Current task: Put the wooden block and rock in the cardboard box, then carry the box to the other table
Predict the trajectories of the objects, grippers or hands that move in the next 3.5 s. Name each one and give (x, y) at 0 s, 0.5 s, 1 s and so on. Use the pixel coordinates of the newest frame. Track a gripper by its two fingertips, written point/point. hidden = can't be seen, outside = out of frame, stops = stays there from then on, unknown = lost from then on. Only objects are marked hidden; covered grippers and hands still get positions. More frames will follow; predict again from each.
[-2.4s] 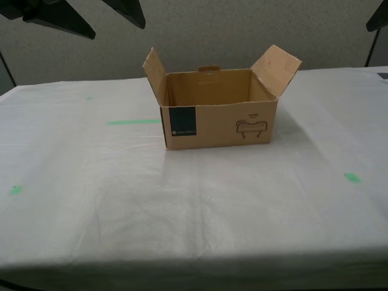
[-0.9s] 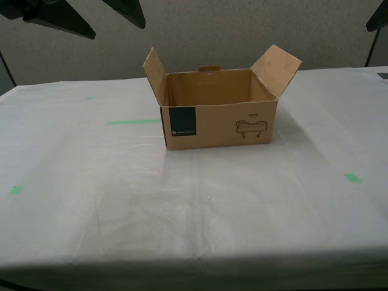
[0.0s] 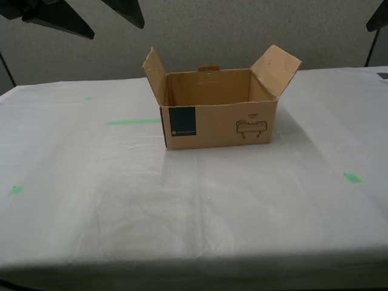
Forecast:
left gripper: (92, 36)/(142, 26) (83, 17)/(133, 2) (84, 18)/(133, 3) (84, 19)/(134, 4) (84, 20)/(134, 4) (84, 20)/(134, 4) (86, 24)/(136, 9) (94, 42)/(144, 33)

